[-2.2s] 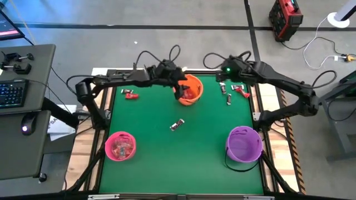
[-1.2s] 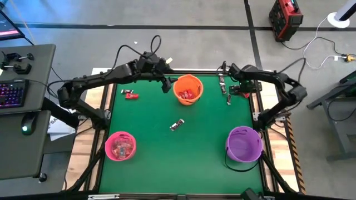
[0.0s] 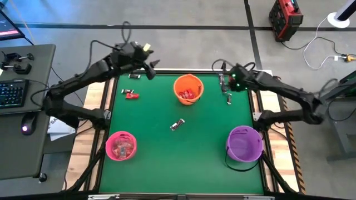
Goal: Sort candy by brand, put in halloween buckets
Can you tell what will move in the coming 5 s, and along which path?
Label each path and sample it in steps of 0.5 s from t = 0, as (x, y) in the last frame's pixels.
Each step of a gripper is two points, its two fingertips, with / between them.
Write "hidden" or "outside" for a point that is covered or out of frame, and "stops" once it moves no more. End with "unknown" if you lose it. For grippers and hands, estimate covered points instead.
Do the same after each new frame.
red wrapped candy: (231, 82) (206, 81) (191, 91) (188, 93) stops
red wrapped candy: (132, 96) (132, 96) (132, 96) (131, 96) (131, 96) (132, 90) hidden (182, 85) (182, 93) stops
robot's left gripper: (154, 52)/(160, 60) (146, 60)/(152, 67) (139, 67)/(144, 74) (131, 91)/(135, 97) (133, 92)/(136, 98) (135, 89)/(136, 90) (163, 80)/(163, 80) (184, 82)/(185, 83) (178, 85)/(180, 91) (170, 113)/(170, 121) (176, 122)/(178, 129)
robot's right gripper: (232, 88)/(232, 88) (194, 87)/(194, 87) (182, 83)/(188, 80) (182, 77)/(188, 73) (183, 80)/(189, 75) (184, 79)/(191, 74) (184, 78)/(191, 74) (185, 72)/(192, 68) (187, 72)/(194, 67) (188, 73)/(195, 69) (191, 73)/(198, 68)

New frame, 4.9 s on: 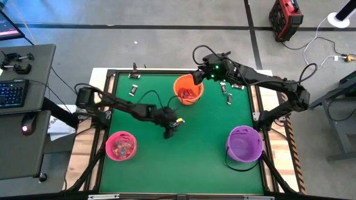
brown and silver wrapped candy: (177, 124) (177, 124) (186, 109) (203, 123) (220, 136) (234, 147) stops
brown and silver wrapped candy: (229, 99) (229, 99) (229, 99) (229, 99) (229, 99) (229, 99) (229, 99) (229, 99) (230, 100) hidden (226, 144)
robot's left gripper: (176, 123)/(177, 130) (175, 122)/(176, 126) (181, 109)/(181, 109) (217, 124)/(217, 124) (235, 138)/(235, 139) (233, 130)/(233, 136) (196, 93)/(198, 98) (167, 82)/(170, 87) (159, 77)/(162, 82) (143, 53)/(148, 57) (152, 56)/(156, 60)
robot's right gripper: (190, 72)/(198, 68) (192, 74)/(199, 69) (207, 71)/(214, 65) (215, 68)/(223, 62) (216, 69)/(223, 64) (216, 71)/(224, 65) (233, 84)/(243, 83) (224, 96)/(233, 96) (226, 99)/(231, 99) (226, 102)/(226, 102) (228, 145)/(228, 145)

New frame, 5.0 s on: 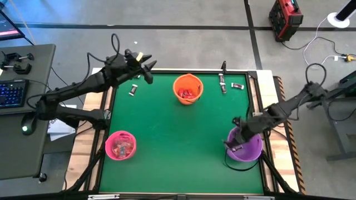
brown and silver wrapped candy: (226, 144) (244, 139) (241, 150) stops
brown and silver wrapped candy: (133, 90) (133, 90) (133, 90) (133, 90) (133, 90) (133, 90) (138, 93) (166, 104) (194, 115) (225, 129) (236, 137)
robot's left gripper: (152, 56)/(156, 60) (151, 54)/(155, 59) (151, 54)/(155, 59) (139, 70)/(144, 73) (130, 87)/(134, 89) (131, 89)/(136, 90) (132, 92)/(133, 92) (150, 89)/(150, 89) (188, 113)/(188, 113) (225, 133)/(225, 133) (235, 136)/(235, 138)
robot's right gripper: (228, 145)/(228, 145) (247, 141)/(247, 141) (244, 147)/(249, 146) (217, 111)/(221, 112) (200, 105)/(205, 103) (195, 108)/(200, 106) (195, 109)/(199, 106) (199, 95)/(200, 93) (207, 83)/(209, 79) (207, 81)/(208, 77) (208, 75)/(211, 72)

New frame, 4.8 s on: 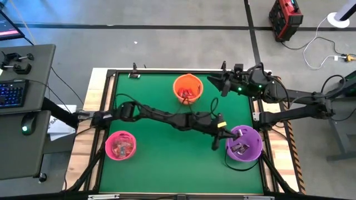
brown and silver wrapped candy: hidden hidden (223, 88) (223, 88) (223, 88) hidden hidden (203, 119) (203, 119) (206, 118) (227, 121)
robot's left gripper: (235, 136)/(235, 136) (226, 125)/(226, 131) (186, 110)/(187, 116) (176, 92)/(179, 96) (173, 85)/(177, 88) (166, 72)/(168, 76) (157, 61)/(160, 65) (159, 64)/(162, 68) stops
robot's right gripper: (208, 77)/(210, 74) (209, 75)/(211, 72) (213, 70)/(217, 70) (221, 84)/(228, 85) (219, 90)/(226, 88) (224, 93)/(225, 93) (224, 112)/(224, 112) (215, 115)/(215, 115) (204, 123)/(209, 119) (204, 123)/(207, 121) (222, 120)/(223, 119)

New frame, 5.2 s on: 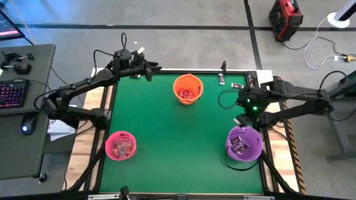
brown and silver wrapped candy: (240, 123) (242, 142) (236, 144) stops
brown and silver wrapped candy: (134, 76) (134, 76) (134, 76) (134, 76) (134, 76) (134, 76) (136, 77) hidden (160, 96) stops
robot's left gripper: (159, 64)/(162, 68) (158, 66)/(161, 69) (156, 65)/(160, 68) (132, 70)/(137, 72) (136, 75)/(140, 78) (136, 75)/(139, 79) (137, 76)/(137, 76) (148, 76)/(148, 76) (159, 88)/(159, 88) (158, 88)/(161, 93) (157, 94)/(162, 99)
robot's right gripper: (239, 126)/(240, 126) (242, 142)/(245, 140) (207, 116)/(209, 114) (200, 90)/(204, 88) (197, 96)/(201, 93) (197, 93)/(201, 91) (197, 92)/(201, 90) (194, 88)/(197, 86) (193, 80)/(196, 78) (193, 85)/(196, 83) (193, 85)/(197, 83)

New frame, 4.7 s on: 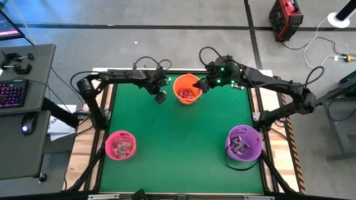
brown and silver wrapped candy: (160, 96) (160, 96) (159, 96) (170, 109) (203, 128) (230, 137) (237, 143) (240, 144) stops
robot's left gripper: (157, 92)/(161, 97) (157, 95)/(161, 99) (155, 97)/(155, 97) (160, 110)/(160, 110) (201, 130)/(201, 130) (231, 135)/(231, 135) (232, 135)/(232, 138) (217, 121)/(218, 130) (184, 110)/(186, 117) (168, 74)/(170, 79) (165, 71)/(167, 77)
robot's right gripper: (193, 85)/(197, 83) (193, 85)/(197, 83) (194, 82)/(198, 81) (193, 76)/(196, 74) (202, 77)/(204, 72) (202, 76)/(205, 72) (203, 75)/(206, 71) (205, 73)/(209, 68) (217, 80)/(223, 79) (215, 81)/(221, 81) (217, 80)/(224, 81)

